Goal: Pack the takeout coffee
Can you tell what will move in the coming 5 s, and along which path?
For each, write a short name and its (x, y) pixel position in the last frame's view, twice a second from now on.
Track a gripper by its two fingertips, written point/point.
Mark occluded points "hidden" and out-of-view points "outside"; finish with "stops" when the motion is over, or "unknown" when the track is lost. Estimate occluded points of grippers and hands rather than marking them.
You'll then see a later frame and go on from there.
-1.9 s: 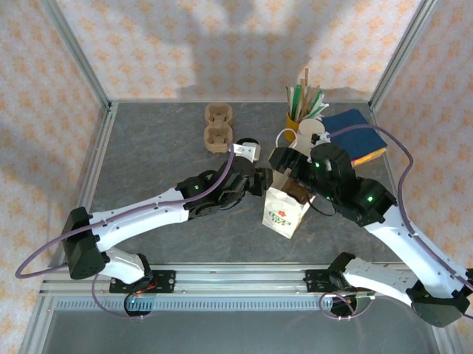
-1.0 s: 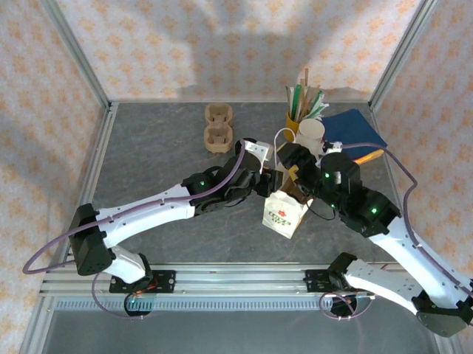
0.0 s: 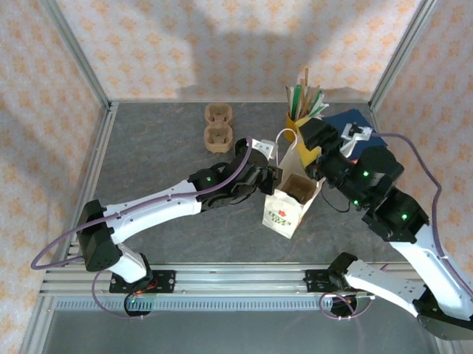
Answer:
white paper bag: (295, 186) (295, 184) (270, 183) (249, 183) (240, 184) stops
brown pulp cup carrier: (295, 194) (294, 192) (268, 190) (248, 190) (241, 191) stops
coffee cup with black lid: (290, 204) (288, 203) (263, 201) (245, 202) (239, 203) stops
green wrapped straw: (307, 118) (307, 118) (307, 118) (307, 118) (307, 118) (307, 118) (307, 118) (307, 118) (307, 118) (306, 117) (307, 104)
robot's left gripper: (274, 169)/(280, 171) (272, 169)/(272, 169) (251, 168)/(252, 168) (224, 174)/(224, 174) (210, 177)/(220, 175) (187, 157)/(205, 153) (183, 155)/(202, 152) (185, 158)/(203, 156) stops
robot's right gripper: (297, 123)/(298, 143) (328, 119)/(336, 140) (325, 120)/(339, 141) (313, 111)/(333, 130) (305, 108)/(323, 118) (312, 98)/(326, 106) (314, 105)/(324, 110) (316, 105)/(323, 108) (316, 106)/(321, 109) (319, 102)/(319, 103) (319, 89)/(319, 89)

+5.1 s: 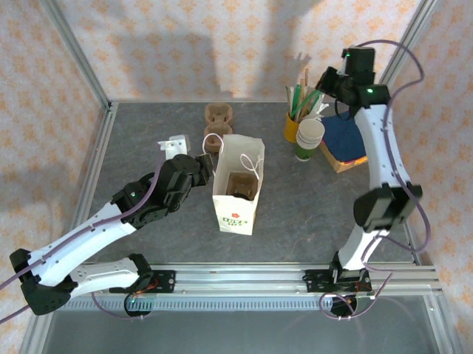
green wrapped straw: (307, 100) (302, 78) (279, 121) (263, 143) (249, 159) (234, 176) stops
robot's left gripper: (186, 159)/(205, 156) (186, 158)/(204, 156) (184, 158)/(203, 155) (183, 159)/(202, 156) (179, 161)/(198, 158) (179, 162)/(198, 159) (176, 165)/(196, 162) stops
robot's right gripper: (323, 81)/(323, 81) (331, 62)/(331, 62) (306, 102)/(306, 102) (271, 118)/(271, 118) (245, 131)/(245, 131) (232, 136)/(245, 134) (327, 98)/(347, 109) (354, 114)/(371, 130) (346, 127)/(363, 142) (344, 131)/(361, 143) (341, 138)/(356, 147)

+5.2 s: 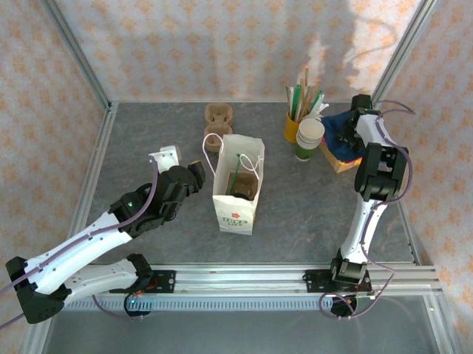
dark blue napkin: (352, 136) (352, 134) (354, 129) (361, 112) (339, 96) (304, 92) (247, 128) (227, 151) (232, 166) (234, 172) (235, 176)
robot's right gripper: (343, 139)/(354, 146) (345, 139)/(351, 143) (349, 132)/(353, 135) (358, 119)/(359, 119) (369, 90)/(369, 90) (304, 98)/(304, 99) (245, 133)/(245, 133) (236, 160)/(236, 160) (237, 171)/(237, 171) (240, 179)/(241, 180) (233, 176)/(241, 178)

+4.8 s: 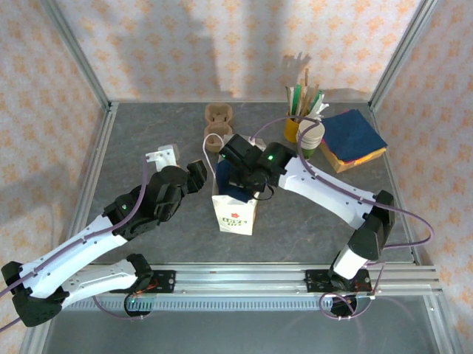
robot's left gripper: (179, 166)/(199, 162) (180, 166)/(200, 162) (180, 167)/(200, 162) (180, 168)/(200, 164) (179, 168)/(199, 163) (178, 167)/(198, 163) (170, 165)/(195, 159) (155, 164)/(184, 159) stops
robot's right gripper: (240, 180)/(241, 180) (229, 165)/(237, 167) (227, 172)/(233, 173) (223, 164)/(230, 166) (295, 99)/(309, 108) (356, 120)/(372, 135) (353, 129)/(370, 144) (348, 136)/(364, 148) (344, 137)/(360, 149) (343, 140)/(358, 150) (345, 141)/(353, 146)

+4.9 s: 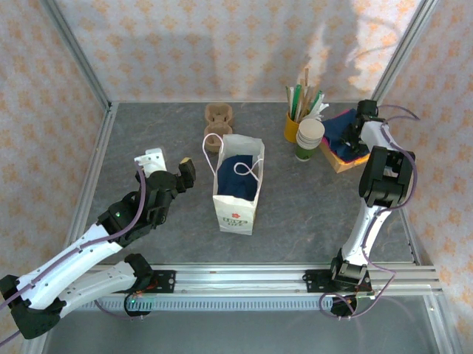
dark blue napkin: (351, 135) (353, 132) (360, 99) (311, 99) (276, 123) (230, 150) (230, 163) (233, 169) (235, 172) stops
robot's right gripper: (345, 142)/(353, 147) (348, 137)/(351, 139) (365, 106)/(365, 106) (333, 96)/(333, 96) (290, 132)/(290, 132) (245, 156)/(245, 156) (243, 170)/(243, 170) (240, 178)/(240, 178) (234, 169)/(242, 171) (226, 157)/(234, 159) (248, 119)/(257, 123)

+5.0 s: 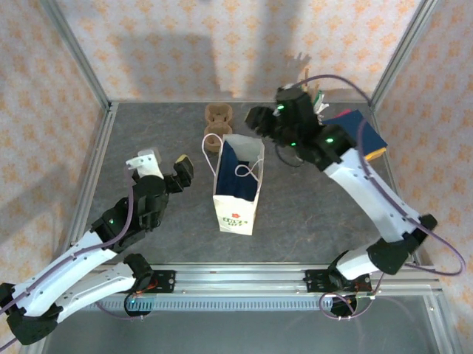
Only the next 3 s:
robot's left gripper: (154, 163)/(183, 157) (122, 156)/(152, 144) (115, 185)/(140, 171) (112, 183)/(137, 169) (116, 176)/(141, 164) (124, 172)/(149, 162) unknown
robot's right gripper: (249, 117)/(259, 122) (323, 118)/(347, 130) (337, 167)/(361, 180) (328, 165)/(352, 174) (321, 161)/(346, 168) (321, 161)/(346, 168) unknown

